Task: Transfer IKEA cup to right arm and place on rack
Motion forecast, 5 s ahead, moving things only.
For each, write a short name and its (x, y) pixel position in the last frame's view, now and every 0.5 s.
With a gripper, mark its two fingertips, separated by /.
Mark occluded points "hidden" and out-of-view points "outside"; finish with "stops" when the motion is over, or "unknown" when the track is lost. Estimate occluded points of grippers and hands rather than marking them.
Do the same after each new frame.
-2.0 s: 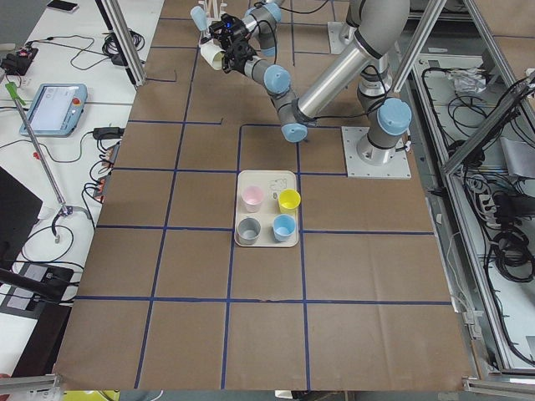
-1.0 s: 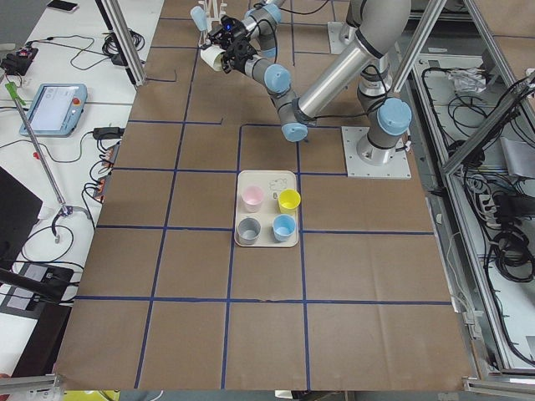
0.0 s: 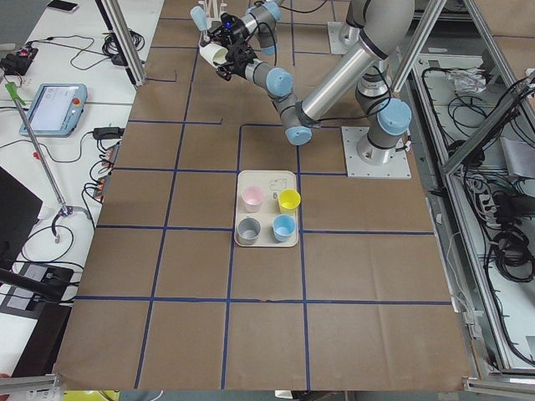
white plastic cup: (213, 55) (210, 47) (205, 29) (201, 18) hidden hidden hidden hidden hidden hidden hidden
robot's left gripper: (215, 63)/(228, 47) (217, 78)/(228, 60) (210, 102)/(214, 81) (211, 94)/(210, 74) (233, 86)/(229, 68) (244, 77)/(242, 60) (243, 74)/(241, 57) (238, 74)/(238, 56) (239, 74)/(238, 57) (240, 77)/(239, 60) (241, 78)/(240, 61)
robot's right gripper: (202, 48)/(208, 61) (198, 40)/(204, 53) (195, 22)/(199, 32) (196, 7)/(197, 8) outside outside outside outside outside outside outside

